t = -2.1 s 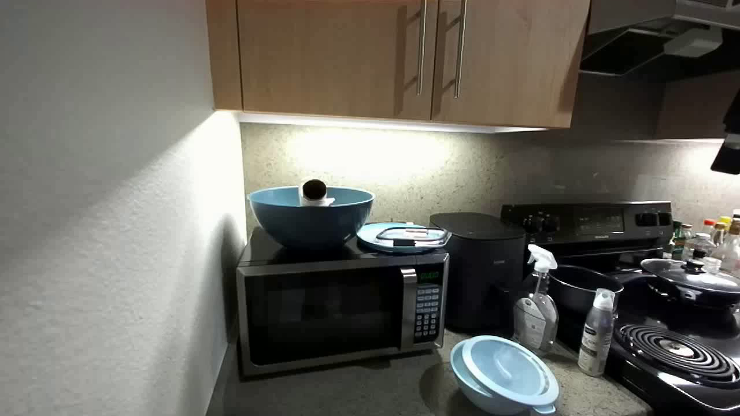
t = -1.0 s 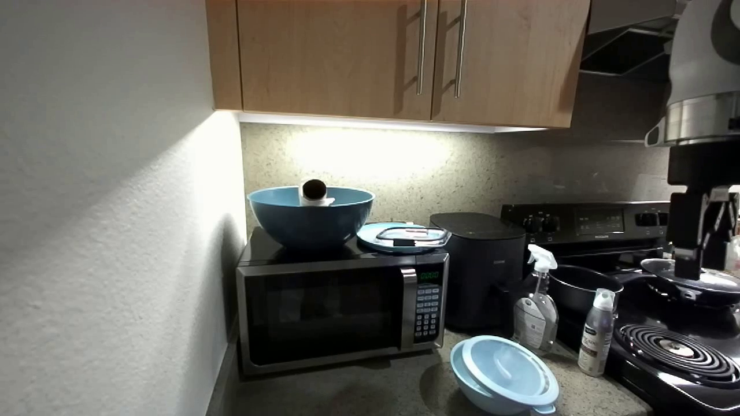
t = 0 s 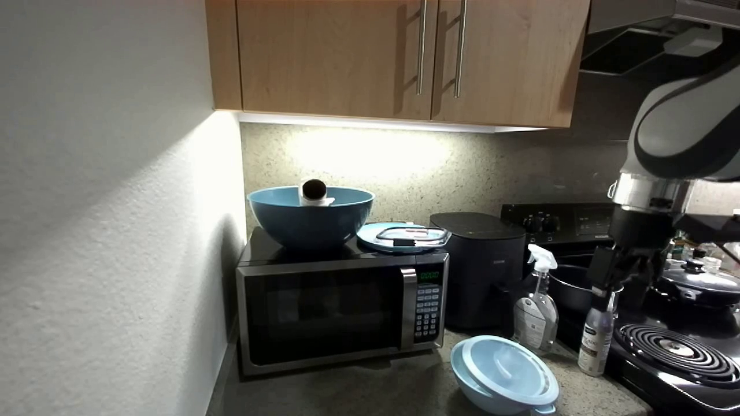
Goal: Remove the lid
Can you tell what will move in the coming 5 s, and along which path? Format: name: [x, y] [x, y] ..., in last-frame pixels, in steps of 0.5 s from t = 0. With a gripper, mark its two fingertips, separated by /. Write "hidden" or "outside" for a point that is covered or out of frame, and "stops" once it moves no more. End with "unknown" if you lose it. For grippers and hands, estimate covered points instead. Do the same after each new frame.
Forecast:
gripper: [632, 305]/[599, 310] [618, 342]/[584, 348] [615, 344]/[582, 350] [597, 370]/[563, 373] [563, 365]/[538, 363] [562, 368]/[537, 366] [562, 376]/[536, 374] [554, 380]/[533, 378] [553, 384]/[535, 382] [553, 395]/[537, 390] [549, 400]/[537, 396]

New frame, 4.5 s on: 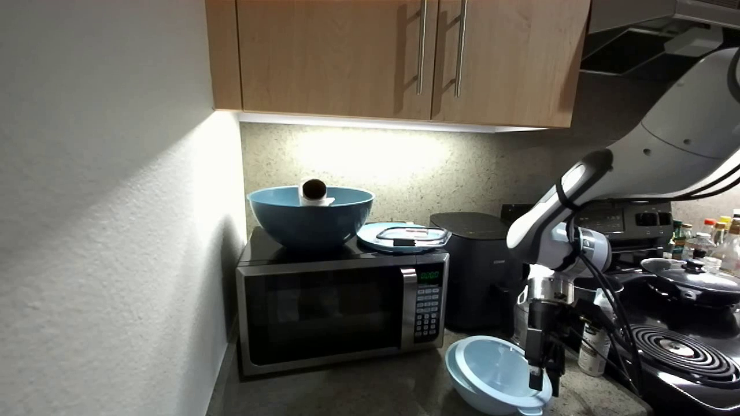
clear lid with light blue rim: [503, 371] [502, 377] [501, 383] [501, 387] [502, 387] [502, 387] [501, 388] [495, 389] [489, 391] [463, 381] [459, 379]
small light blue bowl: [495, 377] [489, 377] [484, 378] [480, 378] [480, 378] [480, 378] [478, 378] [471, 378] [464, 378] [442, 367] [430, 367]
gripper: [552, 396]/[537, 391] [548, 400]/[537, 396] [543, 396]/[539, 395] [543, 394]/[538, 393] [546, 393]/[535, 389] [553, 404]/[545, 401] [553, 407]/[545, 404] [543, 405]/[535, 401] [512, 402]/[505, 396] [483, 387]/[476, 383] [475, 384]/[472, 383]

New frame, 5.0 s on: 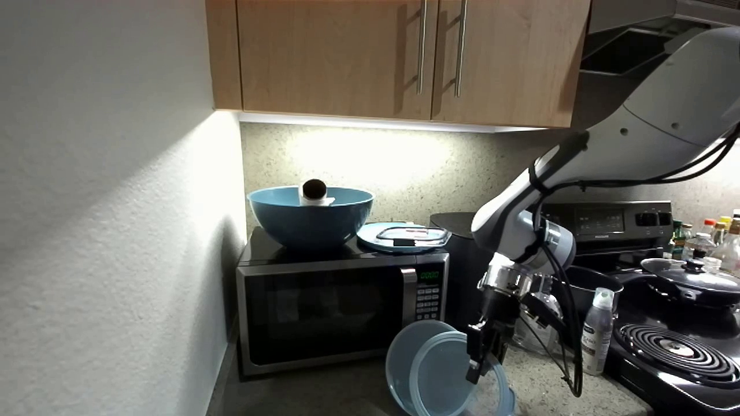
clear lid with light blue rim: [459, 379] [461, 374] [463, 368] [466, 363] [477, 362] [489, 362] [498, 362] [499, 362] [484, 370] [474, 374] [477, 376]
small light blue bowl: [430, 367] [442, 366] [453, 365] [464, 364] [473, 364] [482, 363] [490, 363] [491, 363] [483, 364] stops
gripper: [475, 384]/[472, 383] [468, 383]/[465, 382] [464, 362]/[462, 361] [472, 358]/[470, 357] [483, 346]/[481, 344] [498, 351]/[496, 349] [506, 356]/[503, 355] [505, 355]/[503, 354] [513, 355]/[497, 349] [513, 354]/[494, 347] [523, 357]/[489, 345]

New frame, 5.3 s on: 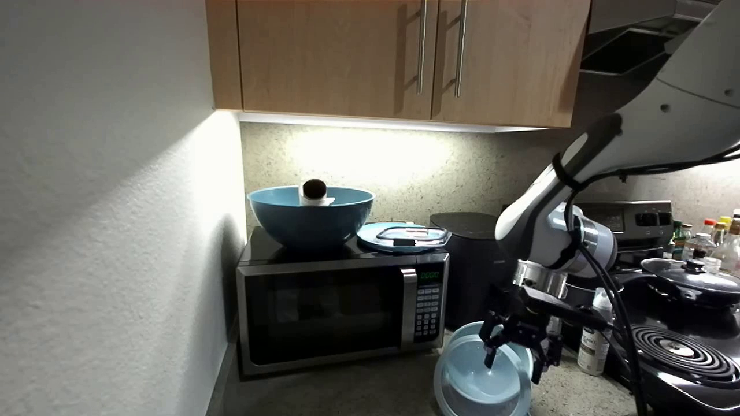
clear lid with light blue rim: [482, 379] [480, 382] [475, 384] [465, 384] [457, 378] [450, 371] [446, 372] [438, 380] [429, 385] [424, 398] [429, 415]
small light blue bowl: [486, 363] [484, 357] [481, 353] [479, 352] [481, 353] [501, 352] stops
gripper: [532, 381]/[489, 367] [528, 391]/[485, 375] [525, 392]/[481, 376] [509, 399]/[483, 389] [493, 380]/[481, 375] [474, 357]/[469, 354] [462, 355]/[458, 354] [450, 406]/[445, 406] outside outside outside

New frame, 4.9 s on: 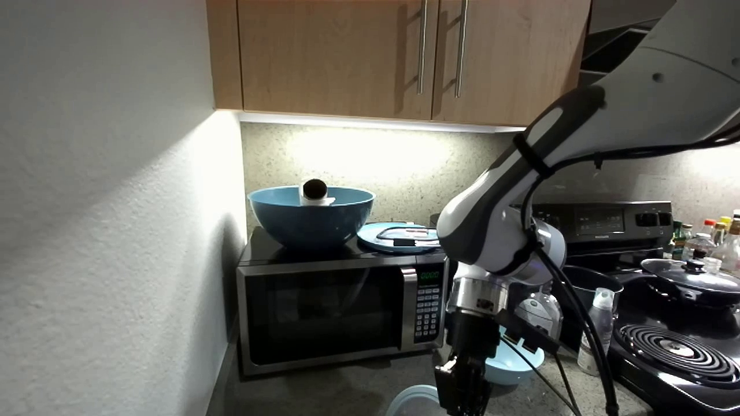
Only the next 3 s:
clear lid with light blue rim: [428, 415] [436, 415] [413, 415] [387, 399] [388, 399] [386, 407] [385, 413]
gripper: outside outside outside [394, 377]/[391, 376] [405, 375]/[401, 374] [425, 389]/[404, 383] [436, 365]/[397, 361]

